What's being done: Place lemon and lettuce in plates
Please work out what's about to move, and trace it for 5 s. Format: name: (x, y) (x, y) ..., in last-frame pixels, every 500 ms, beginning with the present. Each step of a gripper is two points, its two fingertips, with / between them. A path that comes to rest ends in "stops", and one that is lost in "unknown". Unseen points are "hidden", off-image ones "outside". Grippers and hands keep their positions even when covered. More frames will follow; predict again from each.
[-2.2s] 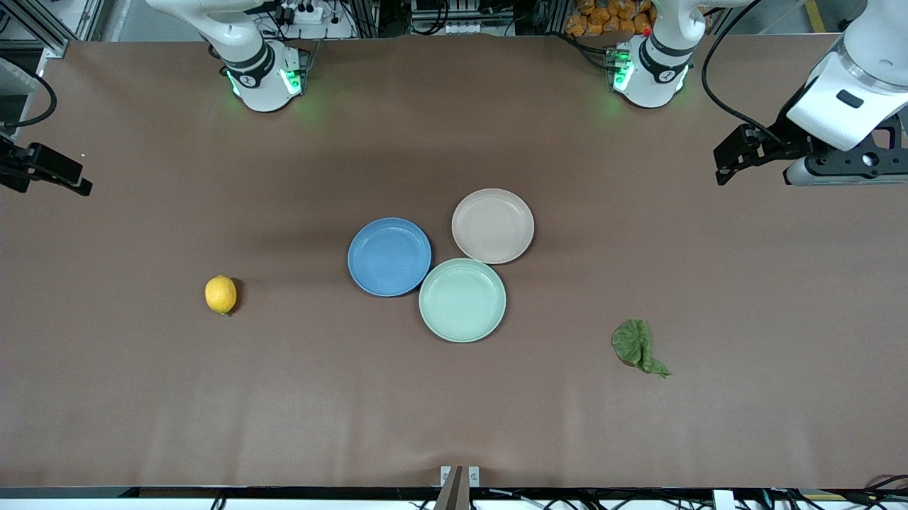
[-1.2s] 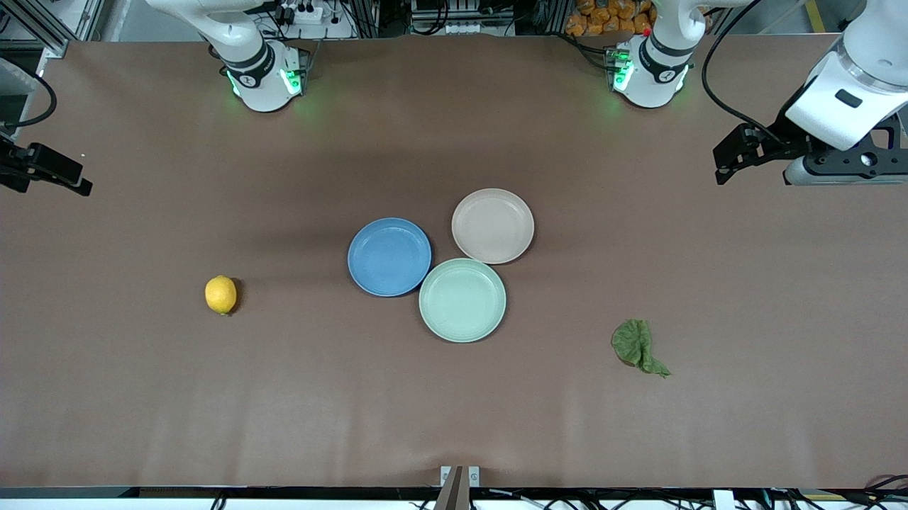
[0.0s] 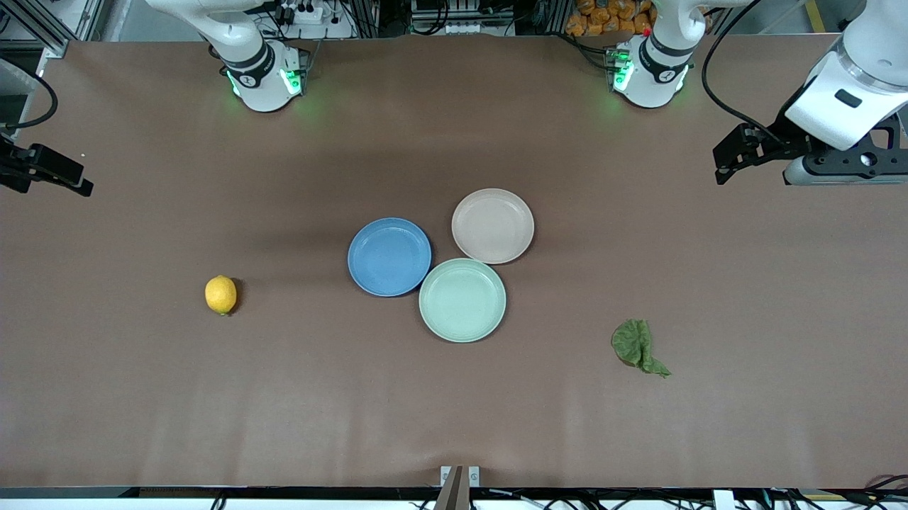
robot's left gripper: (720, 181)/(782, 180) (722, 181)/(783, 180) (720, 181)/(782, 180) (718, 181)/(779, 180) (717, 181)/(778, 181) (710, 193)/(770, 192) (685, 237)/(739, 236) (656, 283)/(703, 282) (644, 313)/(686, 304) (637, 339)/(675, 325) (633, 356)/(670, 344)
robot's right gripper: (31, 187)/(88, 190) (32, 188)/(89, 191) (32, 188)/(89, 191) (32, 188)/(89, 191) (32, 188)/(89, 191) (32, 188)/(89, 191) (35, 189)/(92, 192) (54, 199)/(109, 202) (92, 229)/(141, 232) (128, 251)/(172, 253) (153, 266)/(195, 268)

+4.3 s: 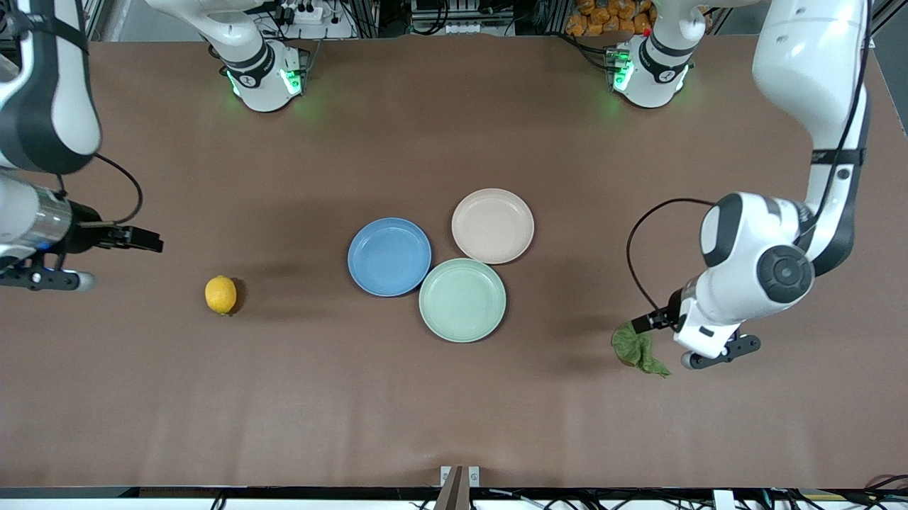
yellow lemon: (220, 295) (220, 295) (220, 295) (220, 295) (220, 295) (220, 295) (220, 296) (221, 297) (235, 297) (256, 297) (281, 295)
green lettuce leaf: (637, 347) (637, 347) (637, 347) (637, 347) (637, 347) (643, 347) (639, 333) (632, 318) (618, 293) (598, 263) (576, 236)
robot's left gripper: (640, 328)/(679, 315) (636, 351)/(673, 338) (626, 358)/(662, 347) (621, 357)/(657, 346) (621, 359)/(648, 351) (637, 359)/(639, 358) (637, 357)/(638, 357) (625, 335)/(627, 335) (622, 299)/(624, 299) (621, 270)/(623, 270) (567, 246)/(569, 246)
robot's right gripper: (112, 244)/(159, 247) (140, 258)/(184, 260) (166, 272)/(206, 274) (183, 282)/(221, 283) (193, 285)/(230, 286) (202, 290)/(238, 291) (208, 294)/(244, 294) (216, 296)/(241, 297) (221, 294)/(243, 294) (234, 298)/(256, 297) (276, 293)/(299, 293)

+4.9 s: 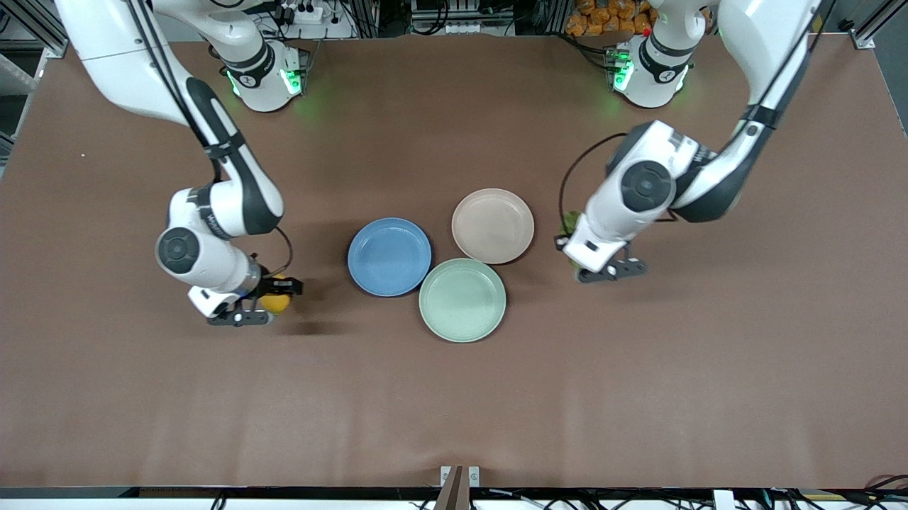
yellow lemon: (275, 296) (313, 286) (350, 276) (379, 269) stops
green lettuce leaf: (580, 237) (548, 231) (515, 226) (493, 224) stops
robot's left gripper: (575, 250)/(577, 250) (522, 231)/(524, 231) (490, 216)/(492, 216) (480, 219)/(500, 215) (474, 231)/(510, 223) (486, 267)/(524, 256) (533, 295)/(571, 282) (567, 304)/(606, 289) (590, 294)/(632, 287) (612, 273)/(655, 271) (625, 261)/(670, 259)
robot's right gripper: (269, 294)/(291, 294) (325, 280)/(347, 282) (356, 265)/(379, 267) (372, 267)/(394, 268) (377, 267)/(399, 267) (369, 266)/(404, 268) (357, 271)/(394, 276) (328, 279)/(367, 287) (263, 291)/(306, 295) (215, 291)/(258, 294) (163, 281)/(210, 278)

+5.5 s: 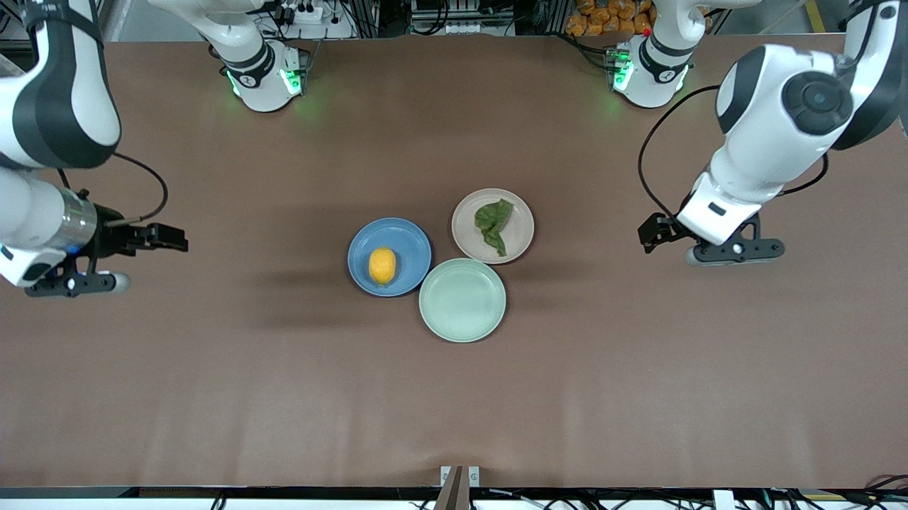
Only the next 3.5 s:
robot's left gripper: (648, 250)/(697, 247) (667, 241)/(718, 237) (685, 204)/(743, 204) (706, 179)/(767, 180) (710, 165)/(772, 166) stops
robot's right gripper: (137, 251)/(185, 247) (108, 215)/(158, 210) (74, 186)/(129, 181) (35, 185)/(92, 182) (34, 188)/(91, 185) stops

